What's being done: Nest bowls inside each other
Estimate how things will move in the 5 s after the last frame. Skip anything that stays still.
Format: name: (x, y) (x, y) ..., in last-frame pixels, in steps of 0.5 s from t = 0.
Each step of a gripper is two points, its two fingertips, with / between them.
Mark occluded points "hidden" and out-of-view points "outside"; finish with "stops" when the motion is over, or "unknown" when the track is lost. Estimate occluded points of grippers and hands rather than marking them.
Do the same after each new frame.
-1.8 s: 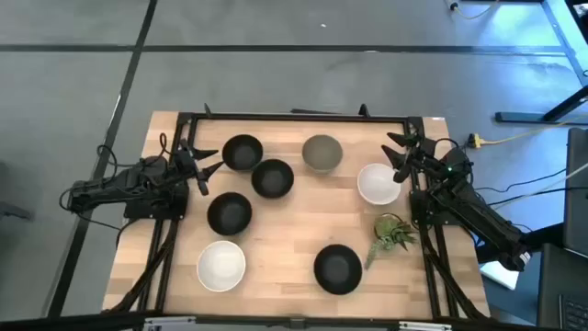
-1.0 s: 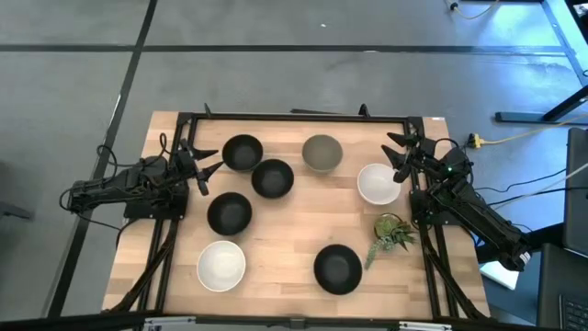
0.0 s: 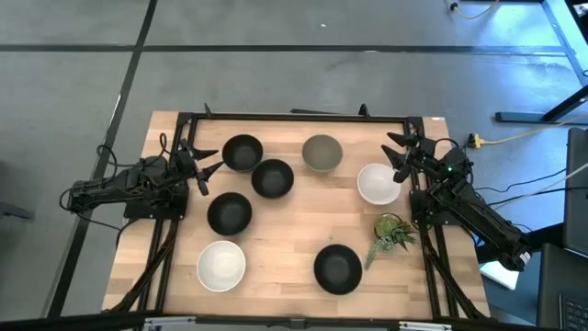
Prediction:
robot's right gripper: (382, 145)/(387, 134) (388, 137)/(394, 126) (389, 134)/(394, 126) (388, 135)/(393, 127) (381, 147)/(385, 137) (383, 152)/(386, 141) (386, 155)/(394, 150) (386, 167)/(397, 163) (388, 176)/(399, 172) (389, 180)/(400, 174) (389, 178)/(394, 176)

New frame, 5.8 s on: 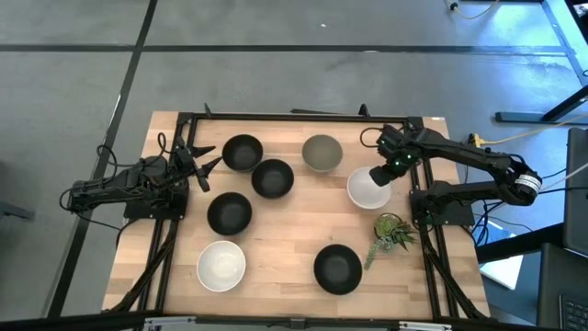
white bowl: (368, 188) (359, 189) (346, 181) (329, 186) (298, 179) (281, 176) (285, 175) (293, 179) stops
black bowl: (272, 178) (272, 178) (272, 178) (272, 178) (272, 178) (273, 178) (283, 180) (292, 182) hidden hidden hidden
robot's right gripper: (384, 180)/(384, 180) (371, 176)/(372, 176) (361, 167)/(362, 167) (340, 175)/(340, 174) (306, 160)/(306, 160) (289, 157)/(289, 157) (294, 159)/(294, 159) (301, 163)/(301, 162) (300, 167)/(301, 164) (299, 168)/(302, 159) (305, 152)/(308, 141)

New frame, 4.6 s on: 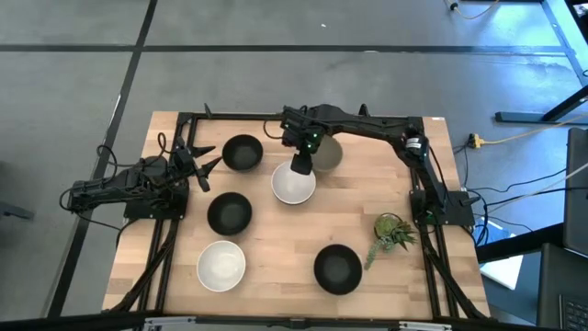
robot's left gripper: (216, 147)/(222, 157) (216, 147)/(222, 157) (216, 147)/(222, 157) (216, 147)/(222, 157) (216, 148)/(222, 157) (215, 143)/(220, 151) (215, 143)/(221, 153) (216, 145)/(222, 154) (228, 154)/(233, 163) (233, 159)/(236, 169) (237, 165)/(240, 175)
robot's right gripper: (298, 164)/(301, 154) (309, 151)/(312, 140) (316, 158)/(317, 146) (320, 177)/(319, 165) (339, 177)/(339, 165) (345, 170)/(347, 159) (345, 169)/(347, 158) (345, 165)/(348, 154) stops

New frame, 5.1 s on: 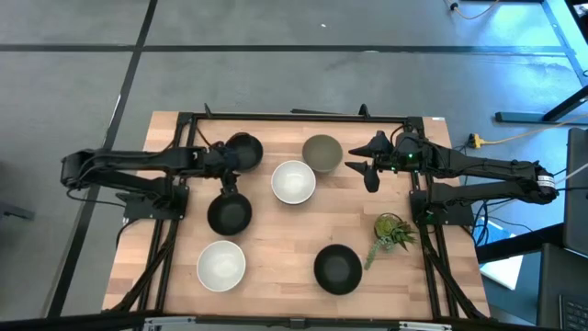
black bowl: (243, 153) (243, 153) (229, 151) (236, 141) (276, 152) (286, 173) (287, 175) (289, 177) stops
robot's left gripper: (237, 166)/(240, 175) (237, 169)/(239, 177) (236, 169)/(236, 169) (248, 157)/(248, 157) (275, 171)/(275, 171) (287, 191)/(287, 191) (296, 194)/(297, 195) (301, 191)/(302, 198) (291, 179)/(292, 189) (258, 188)/(260, 197) (230, 187)/(232, 196)
robot's right gripper: (346, 164)/(349, 153) (346, 164)/(349, 153) (346, 164)/(349, 153) (346, 164)/(349, 153) (346, 165)/(349, 154) (343, 169)/(347, 159) (343, 174)/(345, 163) stops

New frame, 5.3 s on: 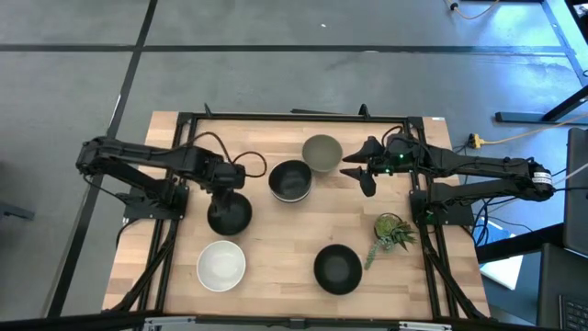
robot's left gripper: (226, 187)/(228, 196) (225, 194)/(227, 202) (225, 192)/(227, 200) (226, 193)/(228, 201) (227, 199)/(229, 205) (230, 202)/(231, 208) (232, 204)/(233, 209) (235, 203)/(237, 208) (253, 195)/(253, 201) (241, 197)/(242, 203) (233, 199)/(234, 205)

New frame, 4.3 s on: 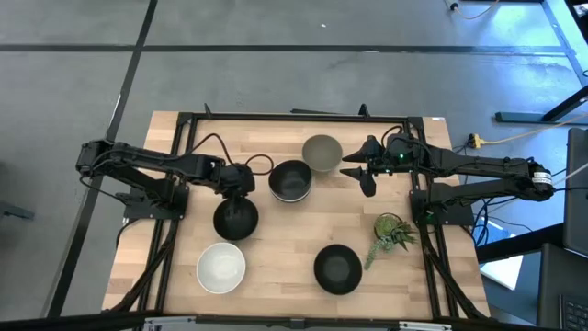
black bowl: (235, 219) (238, 219) (240, 220) (241, 221) (246, 207) (253, 190) (260, 173) (279, 175) (285, 175) stops
white bowl: (220, 268) (220, 268) (220, 268) (220, 268) (218, 272) (216, 277) (213, 282) stops
robot's left gripper: (247, 196)/(248, 202) (235, 199)/(235, 205) (233, 199)/(234, 205) (233, 201)/(234, 206) (229, 206)/(229, 206) (235, 192)/(235, 192) (253, 156)/(253, 156) (275, 156)/(275, 156) (282, 157)/(282, 157) stops

